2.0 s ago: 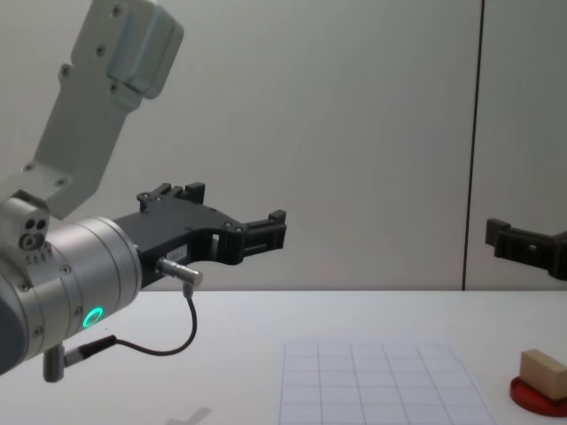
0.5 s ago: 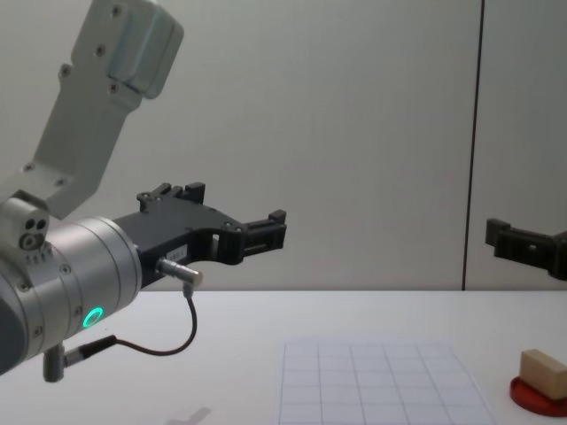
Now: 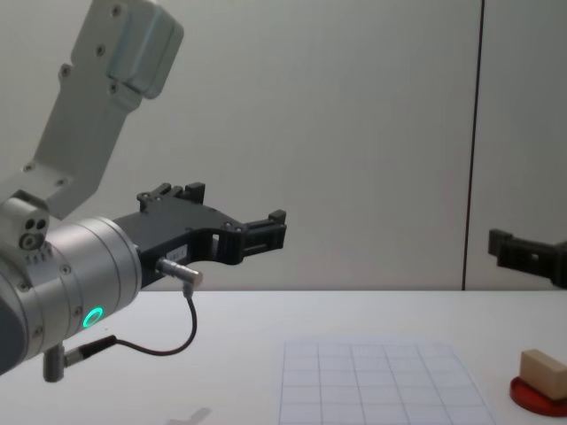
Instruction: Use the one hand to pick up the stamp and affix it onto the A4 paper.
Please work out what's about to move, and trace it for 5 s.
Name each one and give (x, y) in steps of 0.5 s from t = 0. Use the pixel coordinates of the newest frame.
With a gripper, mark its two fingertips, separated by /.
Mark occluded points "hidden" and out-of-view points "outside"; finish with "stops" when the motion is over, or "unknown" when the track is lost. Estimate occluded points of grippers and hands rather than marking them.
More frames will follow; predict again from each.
robot's right gripper: (490, 239)/outside (518, 277)/outside (543, 289)/outside (546, 304)/outside (542, 321)/outside (528, 341)/outside (519, 353)/outside (513, 361)/outside (512, 366)/outside (521, 367)/outside (538, 367)/(555, 367)

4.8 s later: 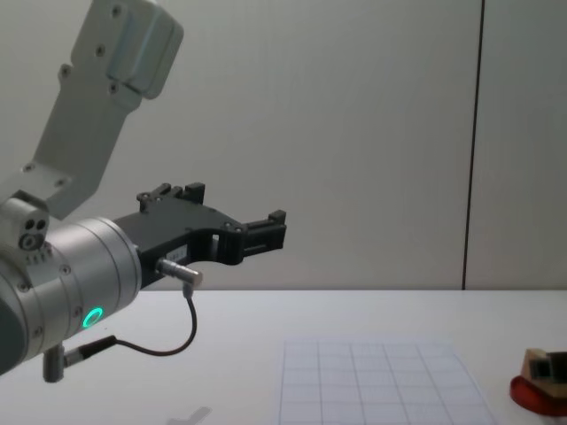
wooden stamp: (546, 374) (551, 374) (554, 377) (556, 381) (533, 337) (496, 282) (408, 252) (368, 253) (352, 269) (343, 279) (344, 279)
robot's right gripper: (532, 368)/(559, 366) (538, 367)/(554, 367) (540, 375)/(556, 374) (544, 382)/(560, 382) (534, 341)/(550, 339) (484, 276)/(498, 273) (396, 247)/(408, 244) (359, 249)/(371, 247) (344, 269)/(355, 265) (331, 278)/(342, 274) (336, 275)/(347, 271)

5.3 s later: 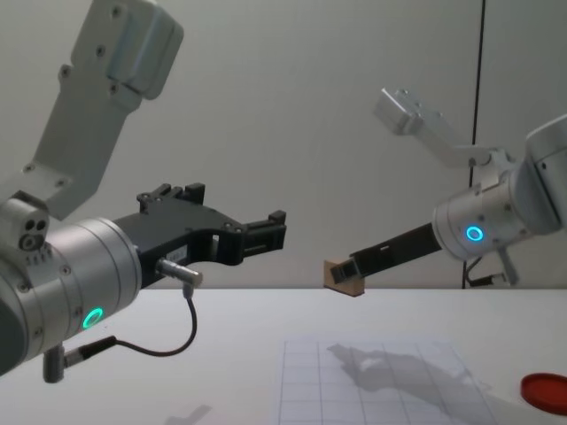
wooden stamp: (344, 278) (331, 292) (330, 308) (330, 313) (331, 315) (334, 323) (339, 330) stops
robot's right gripper: (334, 275)/(345, 271) (322, 287)/(333, 284) (321, 305)/(332, 301) (320, 310)/(331, 307) (321, 311)/(332, 308) (322, 321)/(333, 317) (331, 328)/(341, 324) stops

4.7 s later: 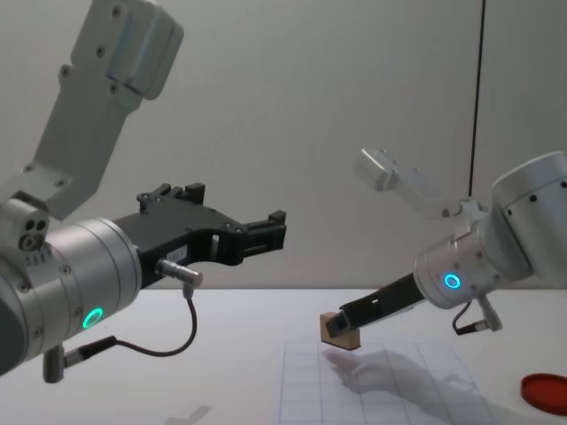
wooden stamp: (340, 331) (340, 329) (338, 316) (332, 305) (321, 300) (308, 303) (301, 319) (310, 332) (322, 337) (328, 335) (330, 339)
robot's right gripper: (330, 328)/(340, 325) (330, 328)/(341, 324) (328, 313)/(339, 308) (321, 304)/(332, 299) (312, 292)/(323, 288) (296, 298)/(306, 294) (289, 318)/(299, 313) (299, 331)/(310, 325) (315, 338)/(325, 332) (319, 333)/(329, 328) (319, 338)/(329, 333)

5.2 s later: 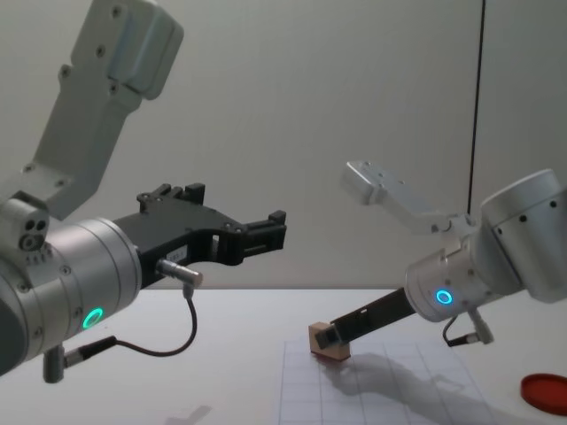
wooden stamp: (330, 342) (329, 348) (325, 352) (322, 358) (322, 360) (310, 353) (313, 312) (316, 271) (319, 229) (409, 221) (498, 213)
A4 grid paper: (379, 385) (379, 385) (376, 387) (372, 389) (372, 390) (359, 386) stops
robot's right gripper: (319, 340)/(330, 335) (319, 345)/(329, 341) (315, 353)/(326, 348) (312, 362)/(323, 357) (313, 370)/(324, 365) (301, 356)/(312, 351) (274, 290)/(285, 285) (267, 242)/(279, 238) (314, 224)/(326, 221) (394, 215)/(409, 213) (499, 206)/(516, 205)

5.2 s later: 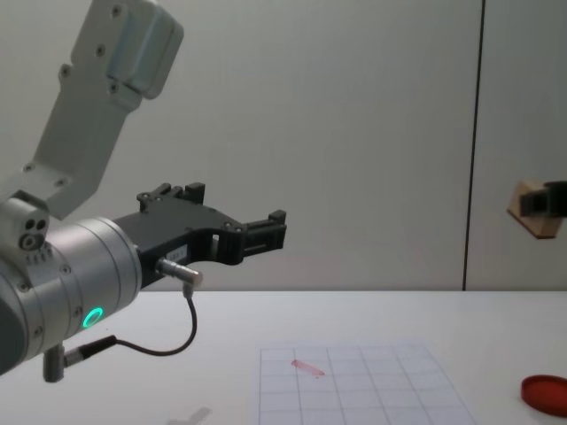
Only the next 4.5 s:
wooden stamp: (534, 210) (551, 225) (559, 262) (563, 295) (564, 319) (564, 342) (563, 352) (562, 361) (561, 377) (562, 376)
robot's right gripper: (524, 203)/(541, 203) (543, 214)/(560, 215) (554, 259)/outside (557, 288)/outside (560, 317)/outside (561, 337)/outside (558, 348)/outside (554, 356)/outside (539, 358)/outside (518, 348)/outside

